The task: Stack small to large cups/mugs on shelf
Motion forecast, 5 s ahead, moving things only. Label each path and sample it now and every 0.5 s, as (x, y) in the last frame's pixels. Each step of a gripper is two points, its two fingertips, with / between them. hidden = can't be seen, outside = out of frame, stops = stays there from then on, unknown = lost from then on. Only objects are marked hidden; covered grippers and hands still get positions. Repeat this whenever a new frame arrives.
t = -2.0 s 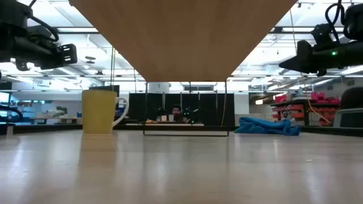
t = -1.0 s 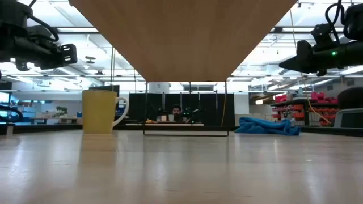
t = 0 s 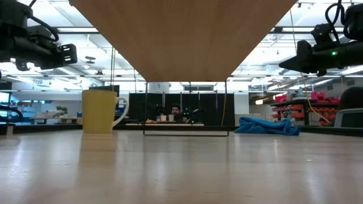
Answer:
robot's left gripper: (67, 64)/(68, 64) (67, 64)/(68, 64) (67, 64)/(68, 64) (67, 64)/(68, 64) (67, 64)/(68, 64) (75, 59)/(76, 59) (80, 37)/(80, 36) (83, 28)/(83, 27) (80, 58)/(81, 58) (73, 65)/(77, 64) (79, 70)/(84, 69)
robot's right gripper: (280, 66)/(280, 66) (280, 66)/(280, 66) (280, 66)/(280, 66) (280, 66)/(280, 66) (280, 66)/(280, 66) (280, 65)/(280, 65) (281, 57)/(281, 57) (280, 58)/(281, 58) (280, 62)/(280, 62) stops

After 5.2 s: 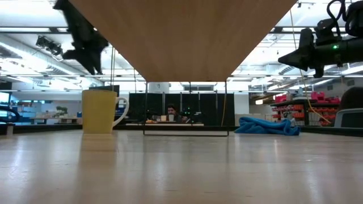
yellow mug with white handle: (102, 112) (102, 112) (102, 112) (102, 112) (100, 110) (96, 104) (81, 79) (66, 73) (62, 94) (58, 100) (57, 101)
robot's left gripper: (93, 75)/(98, 73) (87, 91)/(94, 89) (86, 92)/(94, 90) (87, 96)/(95, 95) (88, 100)/(93, 99) (86, 92)/(86, 91) (67, 67)/(67, 67) (56, 62)/(56, 62) (56, 79)/(57, 79) (52, 83)/(53, 82) (52, 83)/(53, 82)
robot's right gripper: (279, 61)/(279, 61) (278, 63)/(279, 63) (278, 64)/(278, 64) (278, 64)/(278, 64) (278, 65)/(278, 65) (278, 65)/(278, 65) (277, 68)/(278, 68) stops

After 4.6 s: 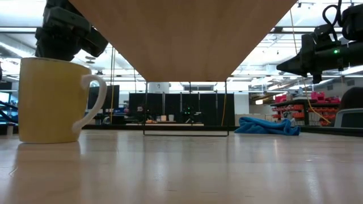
robot's left gripper: (52, 83)/(53, 82) (52, 83)/(53, 82) (55, 76)/(58, 72) (64, 68)/(68, 67) (79, 47)/(84, 49) (97, 59)/(98, 59) (96, 83)/(97, 83) (100, 93)/(101, 92) (96, 97)/(97, 97) stops
robot's right gripper: (277, 68)/(277, 69) (277, 68)/(277, 69) (277, 69)/(277, 69) (277, 69)/(277, 69) (277, 68)/(277, 68) (277, 59)/(277, 60) (283, 44)/(283, 44) outside outside (309, 4)/(309, 5) outside

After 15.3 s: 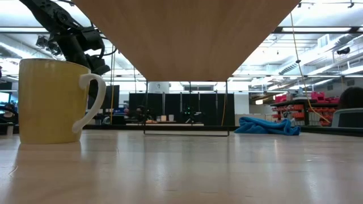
robot's left gripper: (96, 97)/(97, 97) (96, 97)/(97, 97) (96, 97)/(97, 97) (96, 97)/(97, 97) (96, 97)/(97, 97) (96, 97)/(97, 97) (97, 97)/(97, 97) (98, 97)/(98, 96) (94, 93)/(95, 93) (83, 45)/(83, 44) (51, 39)/(52, 38)
robot's right gripper: outside outside outside outside outside outside outside (269, 17)/(269, 17) (276, 38)/(276, 38) (279, 43)/(279, 43) (302, 64)/(302, 65)

